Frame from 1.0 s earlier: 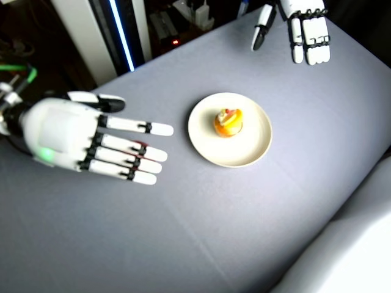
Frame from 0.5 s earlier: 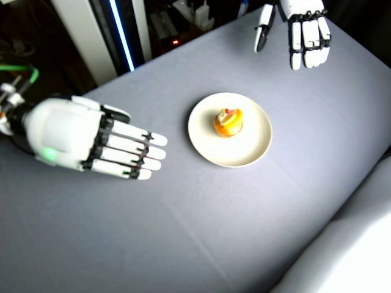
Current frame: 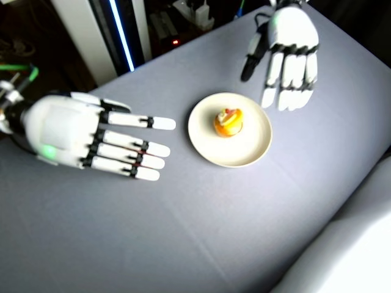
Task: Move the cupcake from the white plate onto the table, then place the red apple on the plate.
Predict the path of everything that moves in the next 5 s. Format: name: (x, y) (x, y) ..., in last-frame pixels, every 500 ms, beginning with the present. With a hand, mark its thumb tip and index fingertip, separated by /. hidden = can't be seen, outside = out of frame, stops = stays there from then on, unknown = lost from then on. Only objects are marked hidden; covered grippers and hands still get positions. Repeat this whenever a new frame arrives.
orange cupcake: (229, 123) (229, 123) (229, 123) (233, 119) (275, 80) (278, 77) (279, 81) stops
left robot hand: (130, 111)/(175, 125) (131, 105)/(176, 125) (132, 106)/(175, 125) (132, 106)/(174, 125) (133, 106)/(176, 124) (133, 106)/(176, 124) (135, 120)/(180, 126) (136, 137)/(181, 139) (128, 143)/(162, 156) (164, 132)/(196, 142) (211, 116)/(243, 119)
right robot hand: (243, 81)/(265, 107) (222, 92)/(239, 127) (219, 109)/(229, 142) (225, 114)/(233, 132) (266, 74)/(279, 90) (268, 71)/(286, 90) (255, 63)/(294, 82) (253, 52)/(298, 60) (251, 46)/(299, 46) (250, 44)/(299, 42) (249, 43)/(298, 41)

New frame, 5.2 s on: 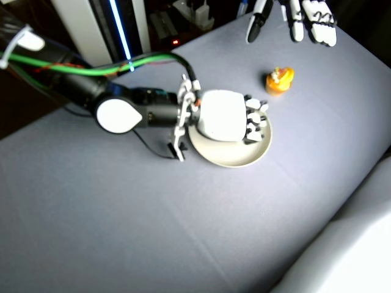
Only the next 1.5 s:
left robot hand: (230, 110)/(261, 110) (210, 95)/(260, 83) (159, 76)/(214, 58) (142, 61)/(177, 41)
right robot hand: (249, 42)/(298, 41) (247, 36)/(302, 26) (250, 23)/(299, 12) (255, 12)/(292, 8)

